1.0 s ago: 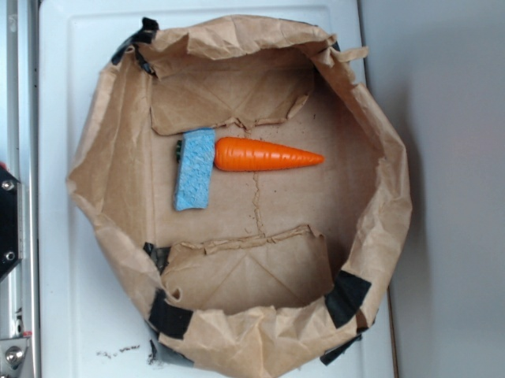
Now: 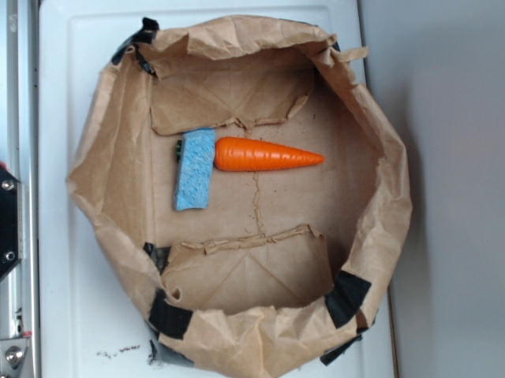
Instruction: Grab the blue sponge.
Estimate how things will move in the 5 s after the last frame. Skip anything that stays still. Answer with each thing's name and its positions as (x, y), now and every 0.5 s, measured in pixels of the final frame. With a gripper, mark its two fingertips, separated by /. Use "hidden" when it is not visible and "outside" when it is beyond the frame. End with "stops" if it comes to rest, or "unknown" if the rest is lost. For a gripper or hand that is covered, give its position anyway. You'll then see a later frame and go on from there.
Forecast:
black robot gripper: outside outside outside outside (221, 164)/(188, 220) (221, 159)/(187, 212) (201, 155)/(167, 209) (179, 151)/(147, 202) (155, 147)/(125, 195) (131, 143)/(104, 187) (125, 143)/(99, 185)

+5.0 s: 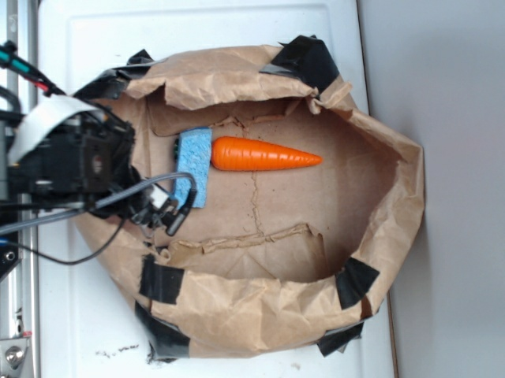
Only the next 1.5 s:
blue sponge: (193, 169) (194, 169) (215, 170) (244, 180)
orange toy carrot: (255, 154) (256, 154) (290, 165) (305, 190)
black robot gripper: (125, 143)/(99, 185) (168, 147)/(143, 186) (246, 143)/(223, 180) (269, 144)/(244, 180)

